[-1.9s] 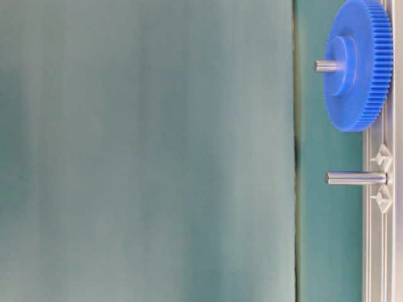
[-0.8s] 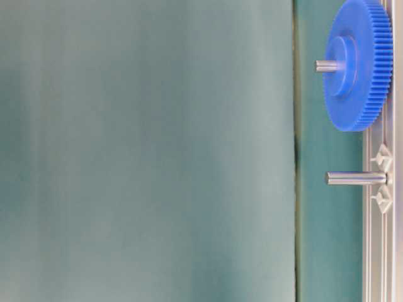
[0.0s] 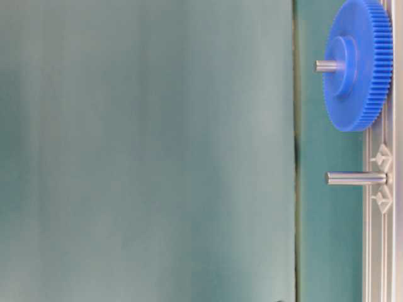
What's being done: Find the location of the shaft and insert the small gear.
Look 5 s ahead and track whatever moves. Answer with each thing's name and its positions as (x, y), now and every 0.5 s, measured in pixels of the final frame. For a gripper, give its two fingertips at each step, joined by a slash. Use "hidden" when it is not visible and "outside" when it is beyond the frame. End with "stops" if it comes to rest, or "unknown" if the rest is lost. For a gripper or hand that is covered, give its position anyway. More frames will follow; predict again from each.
robot's left gripper: outside (337, 273)/(339, 276) (382, 254)/(385, 256) outside outside outside (398, 212)/outside outside outside outside outside

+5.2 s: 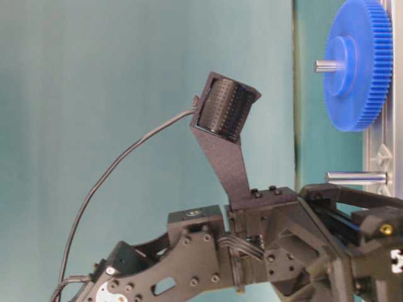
small blue gear: hidden hidden hidden hidden hidden (389, 223) (327, 200) (279, 181) (293, 181) (308, 180) (326, 177)
robot's left gripper: outside outside outside outside outside (361, 213)/(401, 239) (270, 191)/(288, 211) (242, 168)/(256, 181) (253, 167)/(268, 180) (276, 168)/(295, 179) (290, 163)/(311, 173)

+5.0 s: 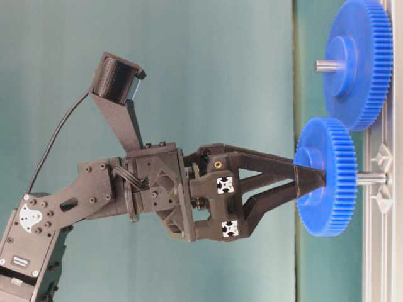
small blue gear: (326, 177) (325, 177) (325, 178) (325, 178) (325, 178) (324, 179) (336, 179) (352, 179) (367, 179) stops
robot's left gripper: (290, 163)/(311, 173) (291, 170)/(311, 179) (290, 165)/(310, 174) (290, 166)/(310, 173) (287, 163)/(310, 169) (283, 167)/(305, 174) (273, 157)/(294, 165) (273, 158)/(294, 165) (259, 163)/(277, 170) (226, 176)/(238, 185) (210, 180)/(219, 190)

